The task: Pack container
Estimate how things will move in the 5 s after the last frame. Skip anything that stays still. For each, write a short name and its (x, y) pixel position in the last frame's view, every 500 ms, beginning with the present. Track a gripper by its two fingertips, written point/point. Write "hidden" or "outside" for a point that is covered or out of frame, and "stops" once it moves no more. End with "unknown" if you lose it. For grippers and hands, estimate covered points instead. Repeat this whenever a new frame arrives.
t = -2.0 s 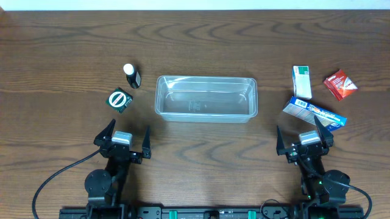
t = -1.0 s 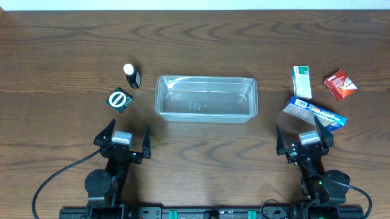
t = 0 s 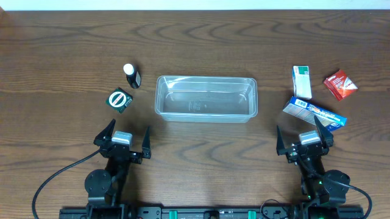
robot's right gripper: (278, 126)/(312, 117) (278, 126)/(312, 117) (278, 126)/(312, 117) (278, 126)/(312, 117) (279, 126)/(313, 117) (283, 124)/(317, 119) (283, 124)/(314, 122) (284, 119)/(314, 121) (270, 84)/(296, 85) (267, 72)/(288, 73) (300, 103)/(328, 122)

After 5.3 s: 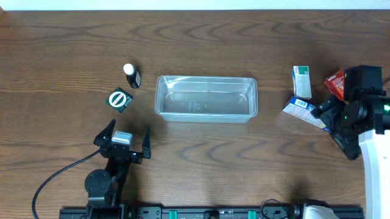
blue and white box: (314, 114) (314, 114) (314, 114) (313, 103) (312, 105) stops
robot's right gripper: (323, 116)/(347, 146) (338, 112)/(348, 141) (327, 98)/(331, 126) (314, 86)/(318, 111) (313, 86)/(318, 111) (319, 86)/(323, 112) (319, 74)/(335, 99) (327, 77)/(351, 97) (342, 75)/(363, 90) (344, 89)/(358, 101) (332, 94)/(342, 102)

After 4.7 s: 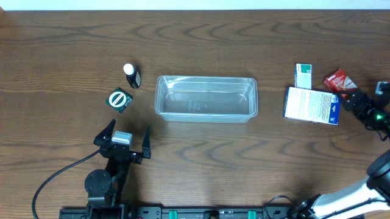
blue and white box: (311, 106) (310, 106) (309, 106) (302, 108) (302, 106) (315, 86) (292, 73) (259, 70) (237, 79) (229, 88) (227, 92)
robot's right gripper: (338, 93)/(349, 103) (332, 94)/(341, 101) (316, 88)/(325, 93) (317, 92)/(319, 94) (318, 91)/(318, 92) (339, 64)/(340, 64) (302, 47)/(303, 47) (269, 45)/(269, 45) (245, 62)/(246, 62) (238, 67)/(239, 68) (232, 69)/(237, 72)

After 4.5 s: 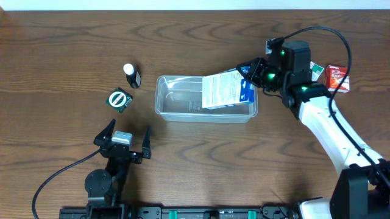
blue and white box: (229, 88) (227, 92) (226, 96) (225, 102) (223, 105) stops
robot's right gripper: (238, 67)/(239, 68) (232, 69)/(237, 72) (232, 74)/(239, 78) (257, 68)/(270, 72) (278, 71)/(293, 76) (301, 78)/(317, 86) (304, 67)/(322, 75) (304, 69)/(322, 78) (303, 67)/(320, 76) (315, 68)/(334, 77) (325, 73)/(347, 81)

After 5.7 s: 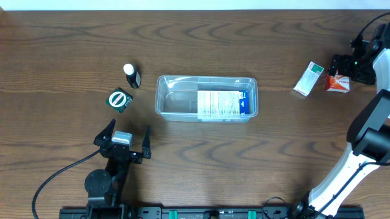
small red box: (338, 78) (338, 78) (336, 78) (337, 77) (300, 64) (258, 58) (229, 71) (230, 85) (239, 89) (241, 97) (241, 102)
robot's right gripper: (329, 71)/(356, 78) (324, 78)/(350, 83) (331, 78)/(345, 81) (330, 80)/(345, 84) (307, 53)/(322, 58) (248, 55)/(263, 59) (222, 71)/(238, 74) (221, 84)/(240, 87) (233, 87)/(252, 89) stops

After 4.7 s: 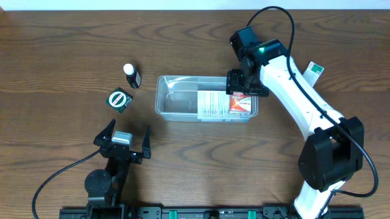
white and green box: (308, 78) (308, 78) (308, 78) (308, 78) (308, 78) (308, 78) (308, 78) (307, 78) (307, 78) (309, 72) (284, 64)
robot's right gripper: (232, 91)/(254, 93) (230, 86)/(252, 88) (276, 56)/(298, 65) (310, 69)/(333, 84) (306, 72)/(328, 87) (300, 72)/(320, 85) (298, 74)/(317, 86) (297, 76)/(314, 86) (300, 78)/(311, 85) (305, 73)/(314, 79) (275, 62)/(286, 66)

